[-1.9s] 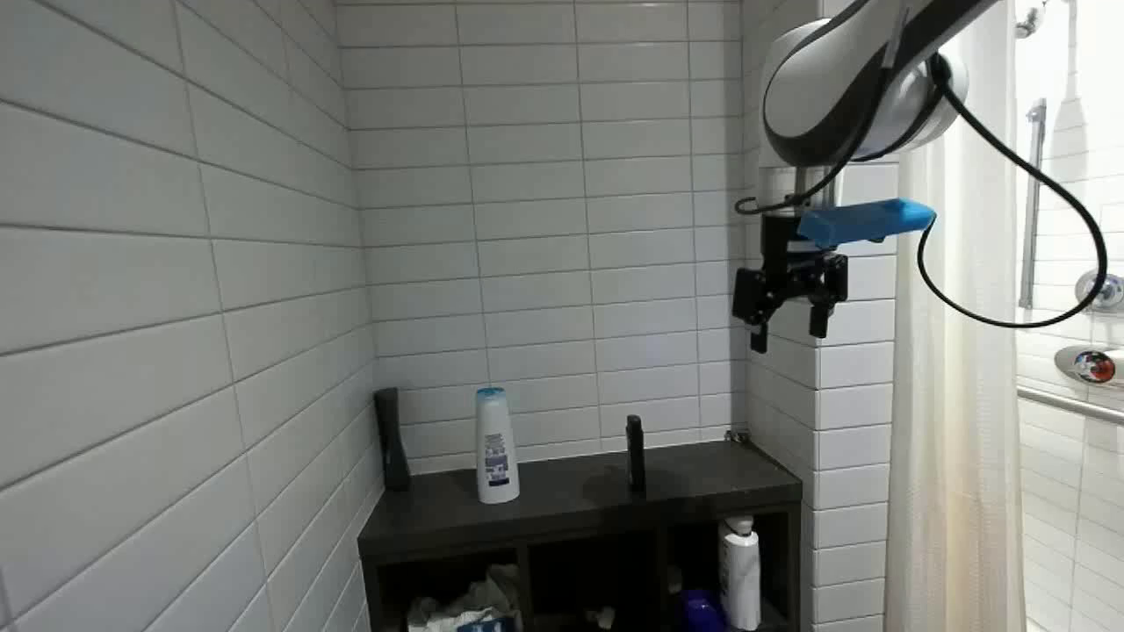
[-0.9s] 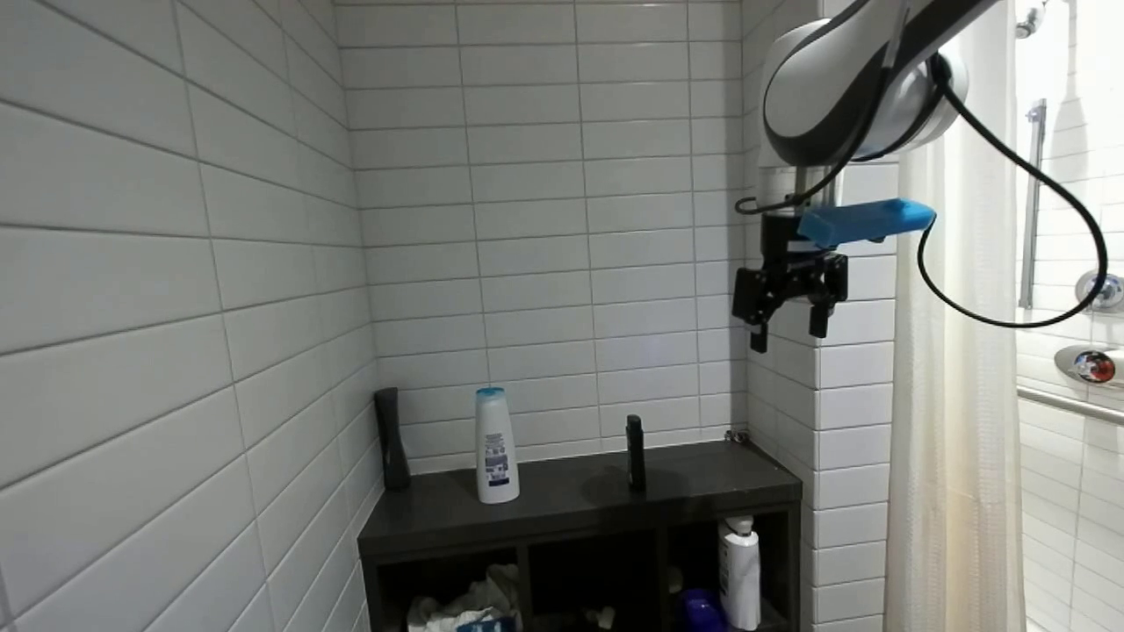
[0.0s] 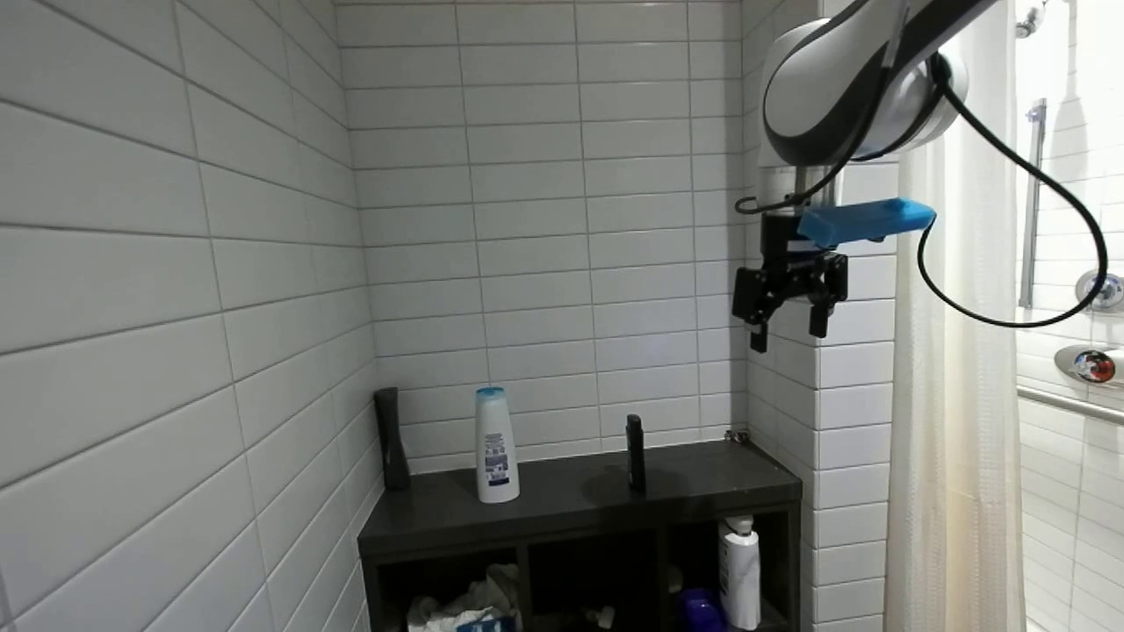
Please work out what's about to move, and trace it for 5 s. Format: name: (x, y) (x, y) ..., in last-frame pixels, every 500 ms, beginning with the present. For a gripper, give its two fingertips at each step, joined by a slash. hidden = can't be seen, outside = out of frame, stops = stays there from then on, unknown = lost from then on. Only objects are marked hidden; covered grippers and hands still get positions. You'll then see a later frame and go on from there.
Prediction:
gripper: (812, 341)/(758, 355) (812, 341)/(758, 355) (816, 343)/(762, 357) (818, 347)/(772, 363) (798, 337)/(763, 357) (771, 339)/(741, 358) (761, 346)/(733, 364) (750, 329)/(723, 346) (742, 313)/(716, 329) (742, 318)/(716, 334) (710, 349)/(690, 365)

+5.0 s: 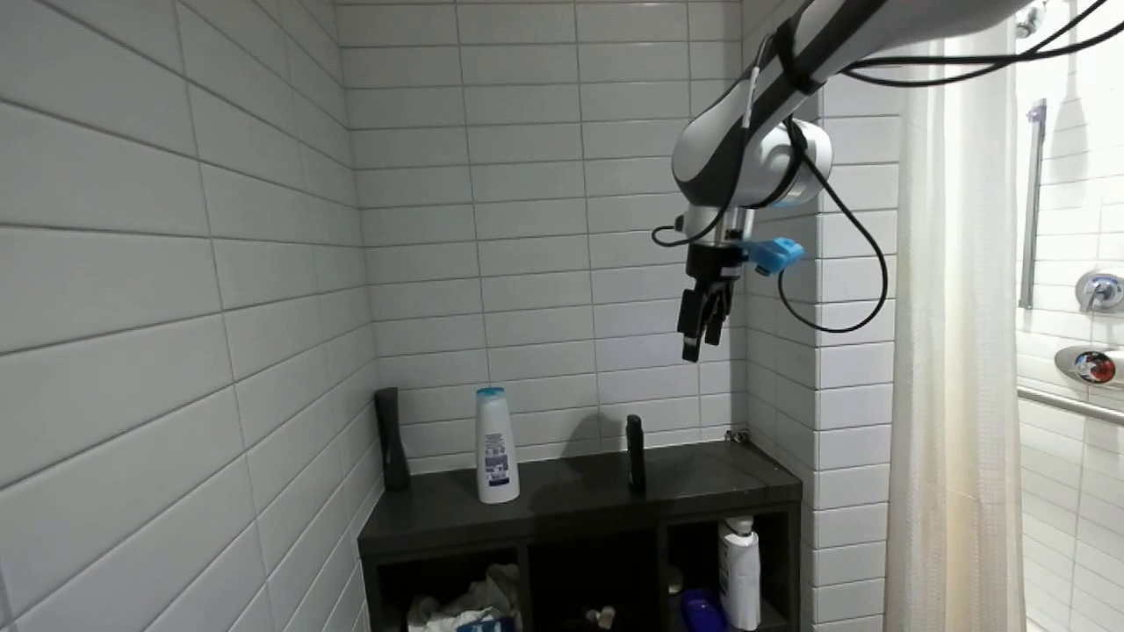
gripper: (710, 349)/(690, 365) (703, 359)/(686, 373) (689, 359)/(675, 372) (668, 363)/(649, 371) (668, 369)/(639, 374) (671, 381)/(638, 383) (676, 387)/(642, 390) (675, 388)/(641, 390) (673, 385)/(639, 389) (670, 388)/(636, 394) (672, 398)/(639, 405)

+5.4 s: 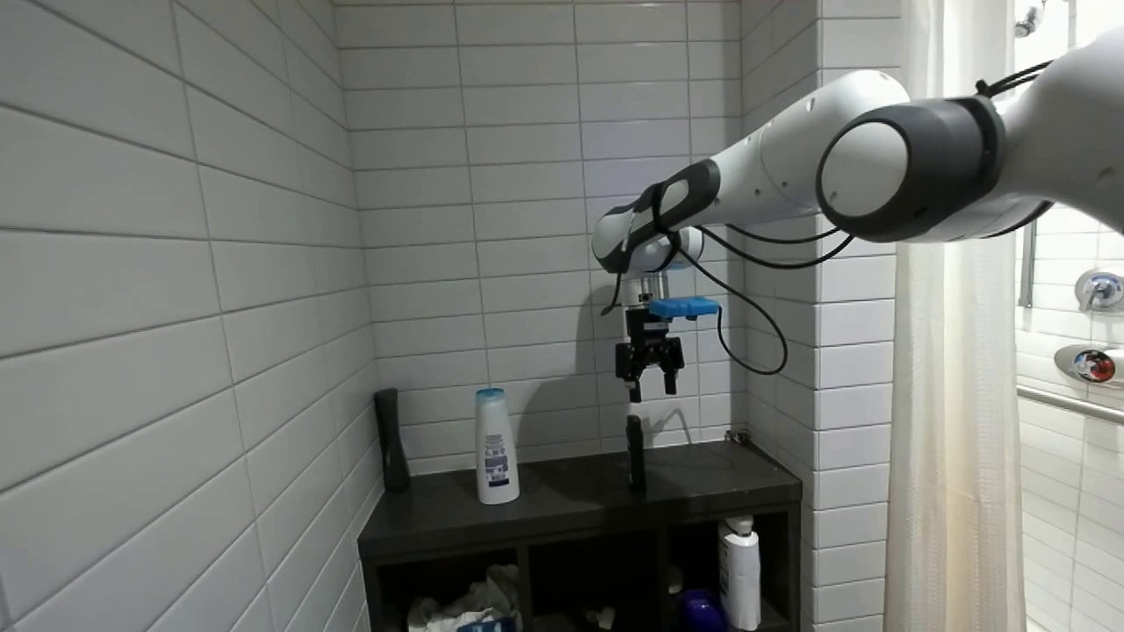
gripper: (671, 397)/(638, 405) (668, 403)/(637, 411) (670, 404)/(639, 411) (680, 398)/(652, 411) (681, 393)/(656, 410) (668, 385)/(649, 405) (642, 378)/(627, 398) (622, 377)/(607, 392) (624, 389)/(608, 400) (634, 397)/(614, 405) (641, 400)/(618, 407)

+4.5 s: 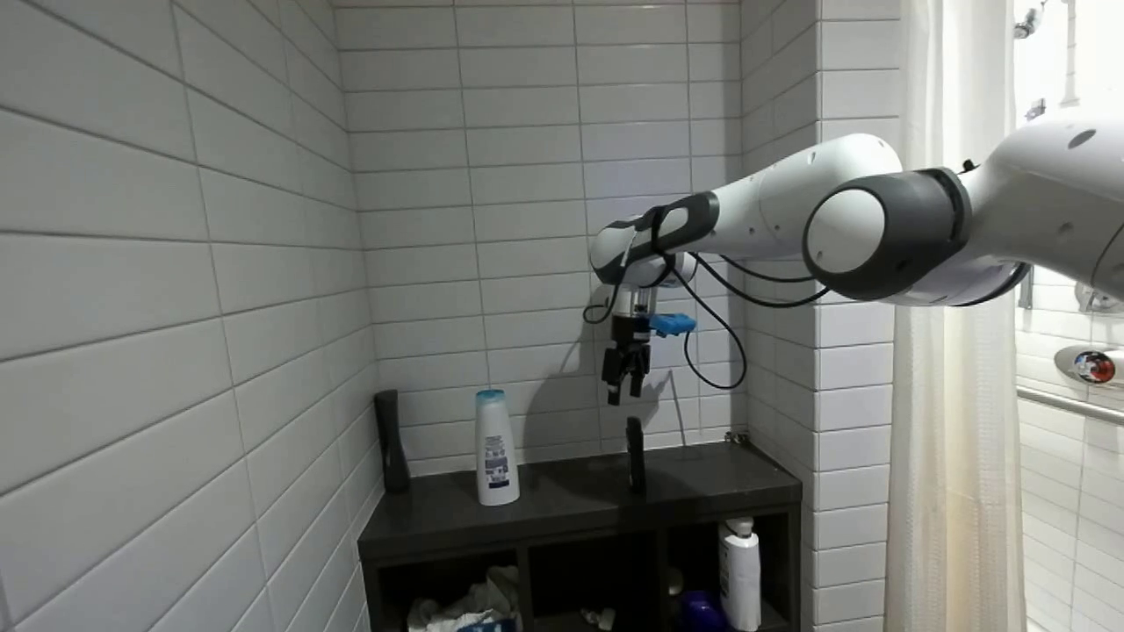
gripper: (635, 398)/(614, 405) (641, 400)/(618, 407) (646, 401)/(621, 408) (647, 402)/(622, 409) (660, 407)/(635, 414) (654, 418)/(632, 426) (656, 424)/(634, 432) (658, 426)/(638, 434) (661, 431)/(650, 438) stops

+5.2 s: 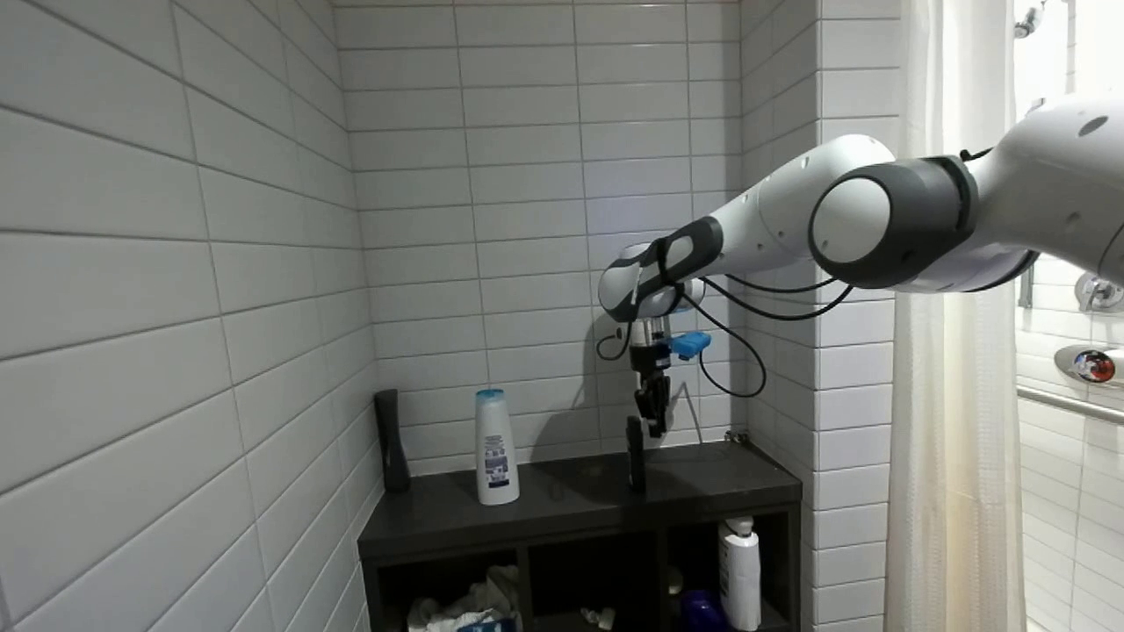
gripper: (662, 433)/(657, 438) (662, 419)/(652, 435) (633, 384)/(621, 402) (643, 386)/(632, 404) (644, 388)/(633, 406) (643, 389)/(633, 407) (643, 389)/(632, 407) (643, 389)/(633, 407) (643, 389)/(633, 407) (638, 403)/(628, 421) (640, 409)/(629, 426)

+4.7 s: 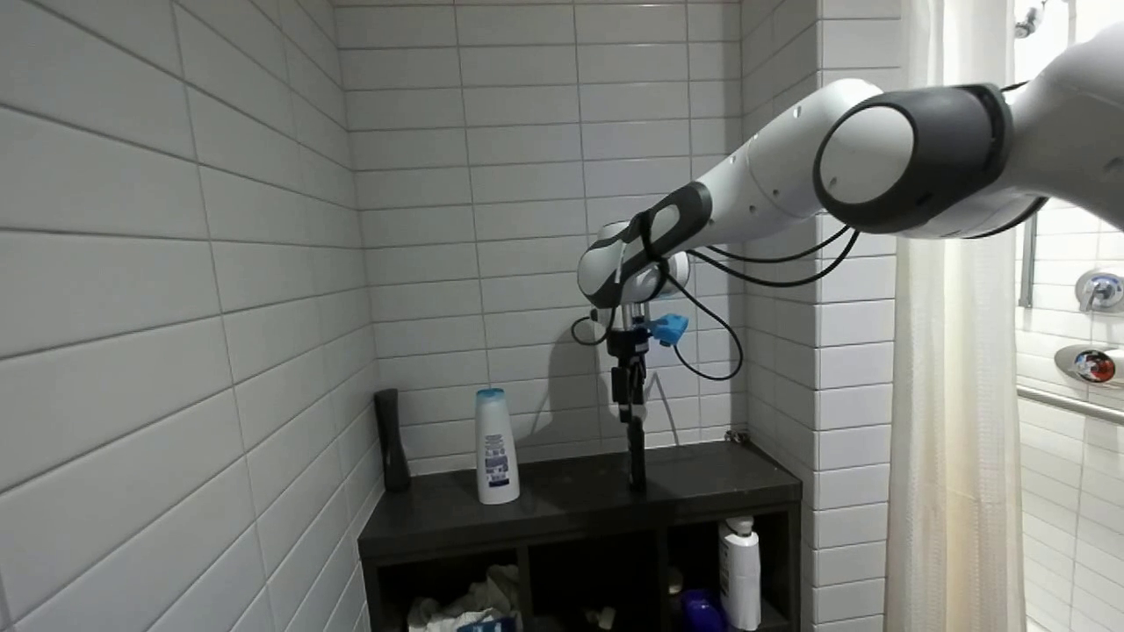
gripper: (638, 406)/(628, 423) (641, 410)/(630, 427) (643, 411)/(632, 428) (644, 416)/(634, 432) (646, 420)/(636, 436) (650, 433)/(645, 442) (651, 439)/(651, 439) (652, 434)/(649, 440) (640, 422)/(632, 435) (623, 418)/(611, 431) (627, 420)/(612, 432)

